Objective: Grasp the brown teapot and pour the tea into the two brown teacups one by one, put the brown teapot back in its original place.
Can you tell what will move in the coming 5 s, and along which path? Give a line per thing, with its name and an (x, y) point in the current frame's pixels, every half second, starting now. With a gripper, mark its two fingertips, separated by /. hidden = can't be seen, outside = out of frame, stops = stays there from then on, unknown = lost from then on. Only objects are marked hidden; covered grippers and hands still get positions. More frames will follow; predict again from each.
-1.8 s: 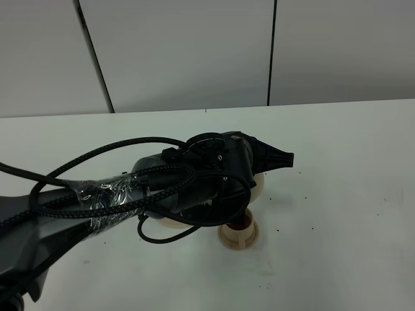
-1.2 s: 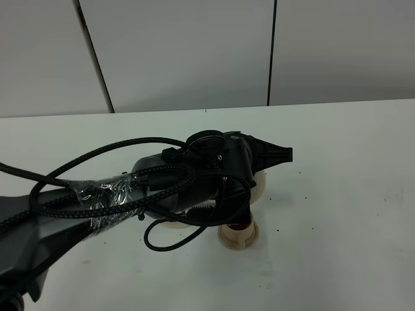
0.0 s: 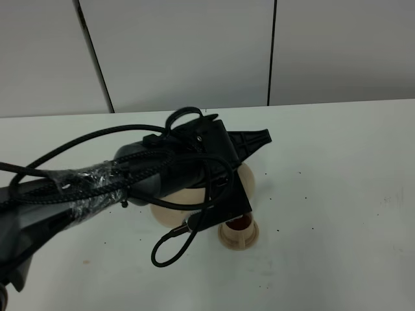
brown teapot: (230, 180) (223, 178) (225, 188) (220, 195) (215, 203) (208, 207) (194, 201) (179, 194) (167, 190) (160, 191) (162, 195)
black robot gripper: (216, 165)/(210, 165) (207, 163)/(201, 165) (204, 175)/(198, 179) (197, 183)/(192, 188) (190, 191)/(186, 197) (181, 197)/(179, 203) (168, 193)/(166, 199) (154, 189)/(152, 195) (141, 188)/(140, 194) (134, 191)/(135, 198) (136, 197)/(139, 203)

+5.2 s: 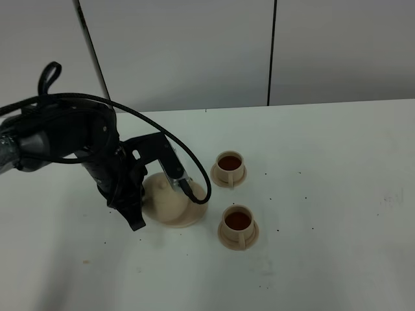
brown teapot: (163, 197) (168, 195) stops
black robot gripper: (138, 200)/(141, 205) (143, 199)/(146, 205) (147, 200)/(149, 206) (149, 202)/(152, 207) (149, 202)/(151, 208) (148, 202)/(151, 208) (148, 202)/(150, 208) (146, 201)/(150, 209) (143, 198)/(152, 211) (130, 193)/(144, 209) (98, 196)/(113, 206)

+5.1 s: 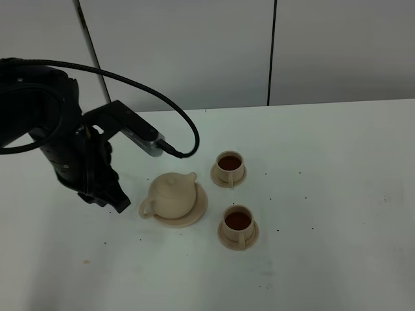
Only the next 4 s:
black robot gripper: (89, 198)/(104, 205) (27, 199)/(41, 206) (0, 216)/(5, 224) outside outside outside outside outside outside

